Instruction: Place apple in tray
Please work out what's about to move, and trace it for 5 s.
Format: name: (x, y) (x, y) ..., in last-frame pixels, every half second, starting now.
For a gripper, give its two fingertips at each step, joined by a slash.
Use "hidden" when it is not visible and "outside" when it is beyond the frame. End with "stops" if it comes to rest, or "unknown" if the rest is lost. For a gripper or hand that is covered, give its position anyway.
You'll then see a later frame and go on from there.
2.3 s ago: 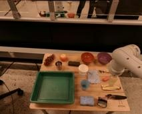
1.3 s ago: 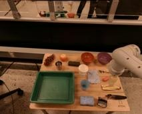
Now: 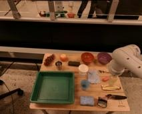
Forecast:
robot's right gripper: (111, 84)/(107, 68) (103, 78)/(99, 63) (96, 72)/(92, 59) (96, 72)/(93, 59) (90, 69)/(87, 56) (82, 64)/(78, 52) (79, 63)/(75, 50) (78, 63)/(74, 50) (73, 62)/(68, 50) (71, 59)/(66, 48) (70, 60)/(66, 49)

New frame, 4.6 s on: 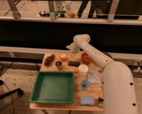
robot's right gripper: (71, 59)/(66, 48) (69, 60)/(65, 49) (69, 60)/(64, 49) (67, 61)/(63, 49) (64, 60)/(59, 49) (65, 60)/(59, 49) (64, 60)/(59, 49) (63, 60)/(58, 50) (63, 61)/(58, 51) (63, 61)/(57, 51) (65, 61)/(59, 51)

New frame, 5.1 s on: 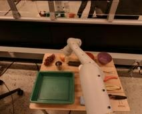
red-yellow apple: (64, 58) (64, 58) (63, 57) (65, 55) (66, 54) (65, 58) (63, 60) (61, 62) (58, 65) (53, 71) (54, 75)
robot's right gripper: (65, 61)/(59, 51) (64, 61)/(59, 53) (62, 59)/(60, 56) (63, 55)/(61, 53) (66, 53)/(65, 50) (65, 59)/(63, 56) (62, 62)/(59, 58) (62, 62)/(60, 58) (60, 65)/(57, 61) (52, 72)/(49, 69) (53, 75)/(50, 72)

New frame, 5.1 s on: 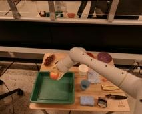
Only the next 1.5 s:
robot's right gripper: (54, 76)/(51, 73) (56, 77)/(53, 74) (57, 79)/(51, 72) (60, 81)/(49, 69)

